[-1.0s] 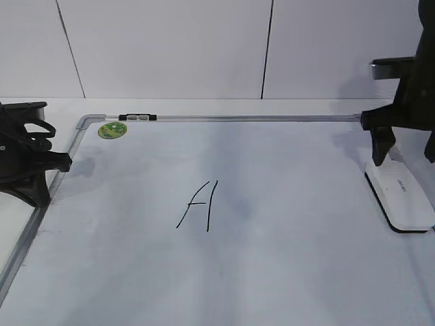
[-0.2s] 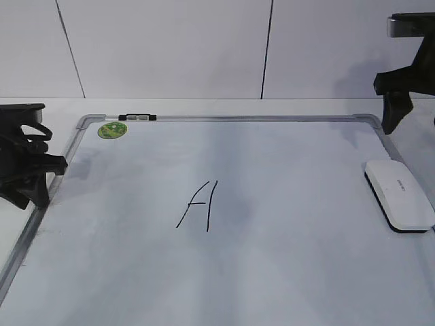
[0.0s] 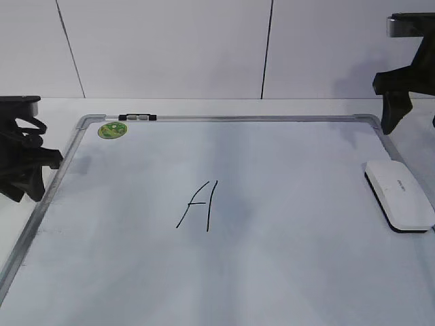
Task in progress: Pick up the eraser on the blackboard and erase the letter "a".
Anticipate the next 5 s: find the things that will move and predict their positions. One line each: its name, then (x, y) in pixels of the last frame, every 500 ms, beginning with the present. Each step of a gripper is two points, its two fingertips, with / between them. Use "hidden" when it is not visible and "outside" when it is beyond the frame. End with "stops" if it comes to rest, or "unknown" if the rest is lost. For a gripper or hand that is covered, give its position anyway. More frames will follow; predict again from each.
left gripper: (37, 201)/(17, 202) (15, 134)/(1, 134) outside outside outside outside outside outside outside outside outside
right gripper: (386, 134)/(434, 130) (391, 121)/(434, 117) (425, 70)/(434, 67) outside outside outside outside outside outside outside outside

